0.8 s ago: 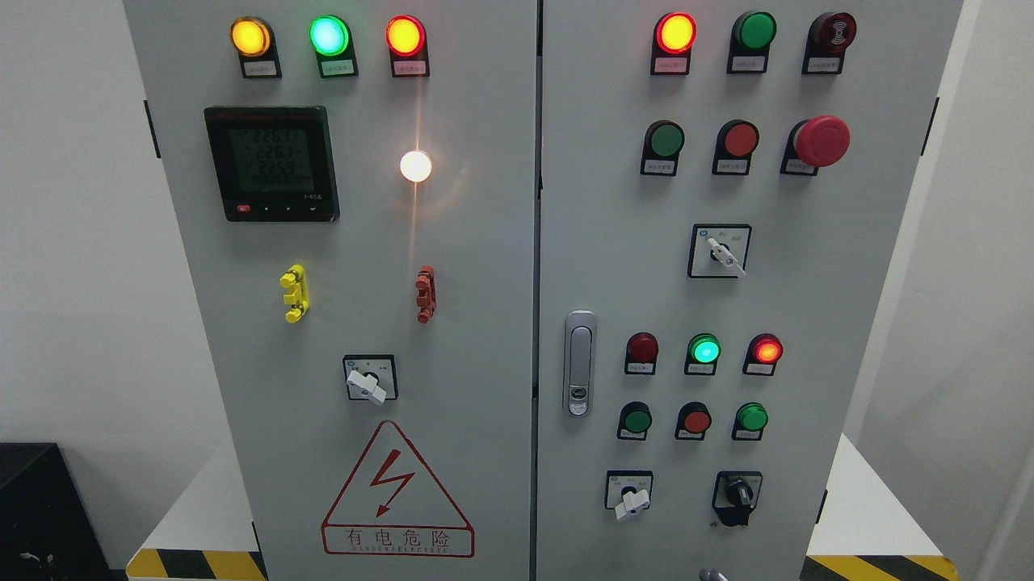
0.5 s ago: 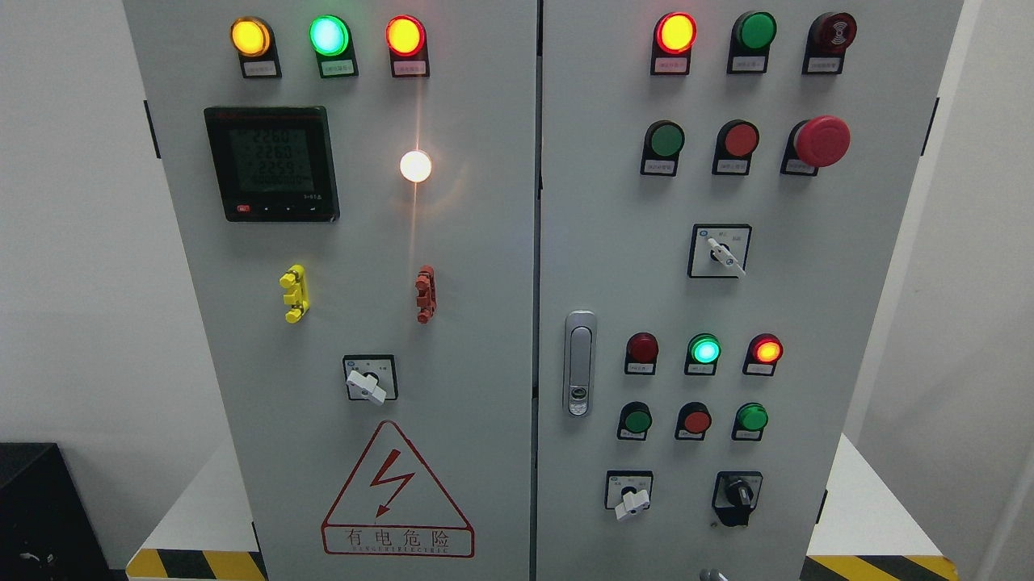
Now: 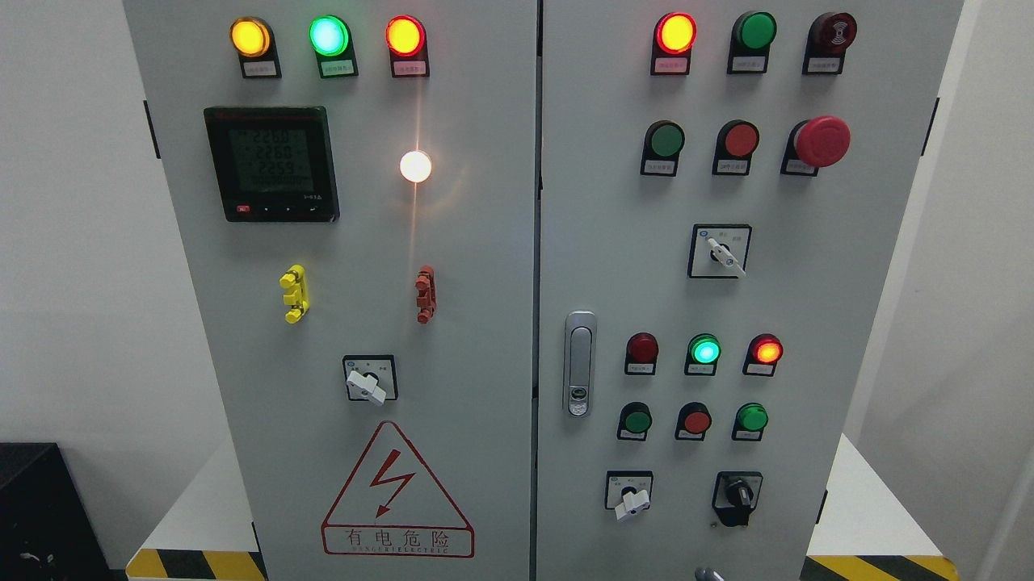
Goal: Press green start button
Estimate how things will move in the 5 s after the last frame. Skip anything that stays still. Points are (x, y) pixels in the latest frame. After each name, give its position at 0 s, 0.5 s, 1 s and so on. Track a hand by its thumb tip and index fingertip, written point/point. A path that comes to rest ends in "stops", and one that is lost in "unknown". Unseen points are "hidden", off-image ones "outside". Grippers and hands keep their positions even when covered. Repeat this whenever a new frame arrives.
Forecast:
robot hand: (685, 579)/(700, 573) (687, 579)/(719, 555) (681, 579)/(714, 522) (664, 579)/(697, 492) (644, 579)/(685, 468) (629, 572)/(685, 452) (615, 558)/(674, 441) (602, 548)/(657, 433) (593, 539)/(645, 426) (588, 531)/(639, 421) (586, 526)/(637, 418)

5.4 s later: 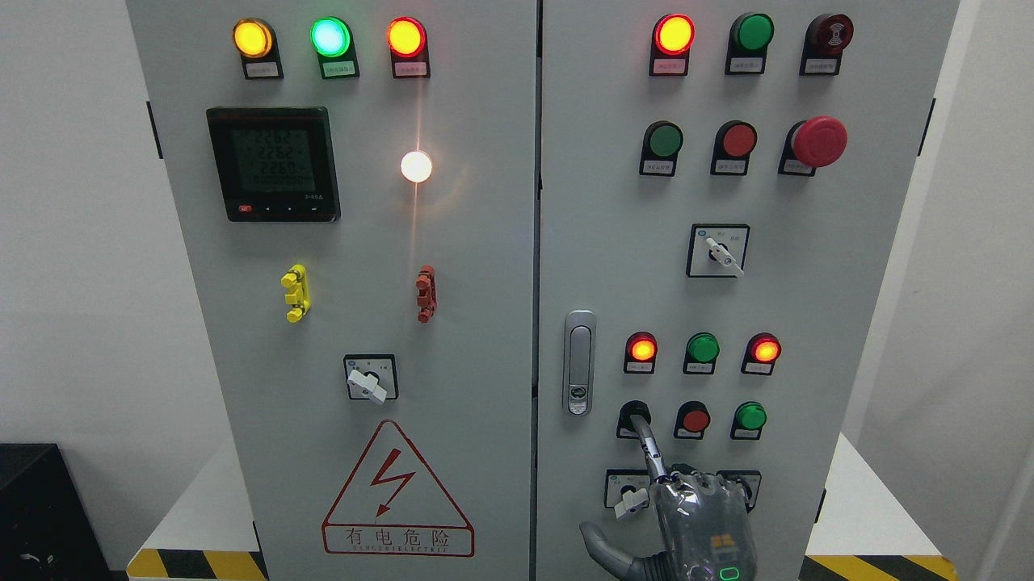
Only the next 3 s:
robot hand: (586, 525)/(637, 418) (585, 525)/(634, 419) (584, 531)/(632, 425) (597, 545)/(653, 439) (620, 562)/(679, 457) (653, 579)/(705, 480) (675, 579)/(705, 483)

